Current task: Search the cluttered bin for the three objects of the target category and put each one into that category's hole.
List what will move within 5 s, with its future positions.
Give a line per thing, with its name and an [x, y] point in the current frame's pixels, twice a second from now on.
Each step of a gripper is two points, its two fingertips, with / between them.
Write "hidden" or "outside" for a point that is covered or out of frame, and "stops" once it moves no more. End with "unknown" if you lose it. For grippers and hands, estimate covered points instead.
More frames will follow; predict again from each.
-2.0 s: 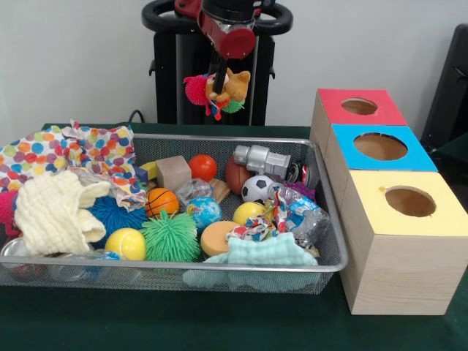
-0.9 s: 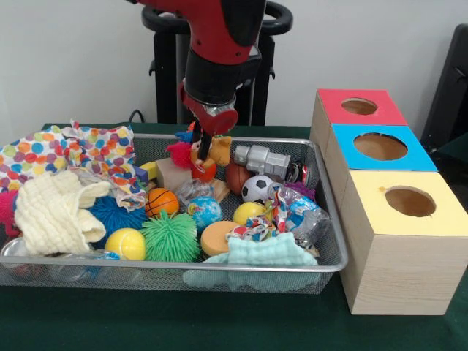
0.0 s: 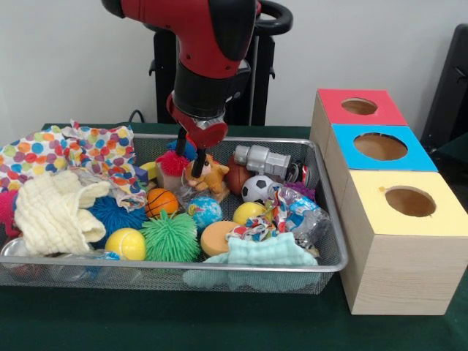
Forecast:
brown plush monkey: [207, 175] [214, 180] [229, 190] [227, 190] [226, 189] [227, 189] [229, 190] stops
blue globe ball: [204, 214] [204, 214] [204, 214] [204, 214] [204, 214] [210, 213] [216, 211] [214, 213] [214, 213] [212, 213] [205, 213]
gripper: [190, 169]/[177, 153] [191, 172]/[178, 156] [186, 180]/[172, 164] [209, 187]/[193, 171] [234, 199]/[217, 184] [197, 202]/[183, 187] [198, 201]/[183, 186] [206, 202]/[191, 186] [200, 198]/[186, 183] [208, 181]/[194, 166] [213, 175]/[199, 161]

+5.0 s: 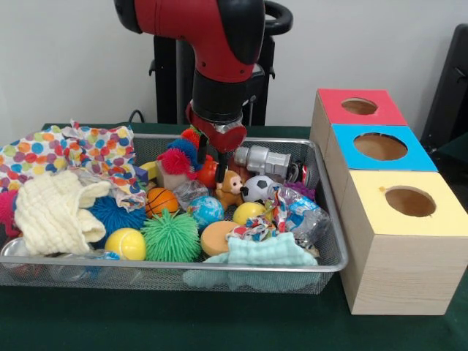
brown plush monkey: [230, 189] [238, 190] [241, 191] [240, 191] [235, 190] [233, 191] [233, 192] [231, 193] [229, 195] [227, 195] [222, 183]
small soccer ball: [260, 191] [266, 191] [270, 192] [268, 191] [265, 191] stops
gripper: [213, 174]/[199, 161] [221, 179]/[207, 166] [227, 180]/[212, 167] [225, 179]/[210, 167] [223, 179]/[208, 166] [235, 179]/[218, 167] [241, 185]/[224, 172] [237, 194]/[221, 181] [230, 200]/[217, 189] [226, 198]/[220, 193] [220, 191]/[215, 186]

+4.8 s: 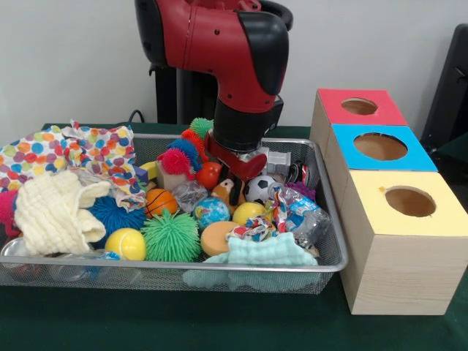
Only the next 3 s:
brown plush monkey: [227, 195] [214, 164] [224, 139] [258, 132] [272, 121] [259, 97] [251, 87]
gripper: [225, 197]/[220, 192] [208, 169]/[203, 164] [215, 133]/[209, 129] [253, 135]/[246, 131] [277, 124]/[270, 122] [250, 97]/[245, 93] [252, 73]/[246, 70]

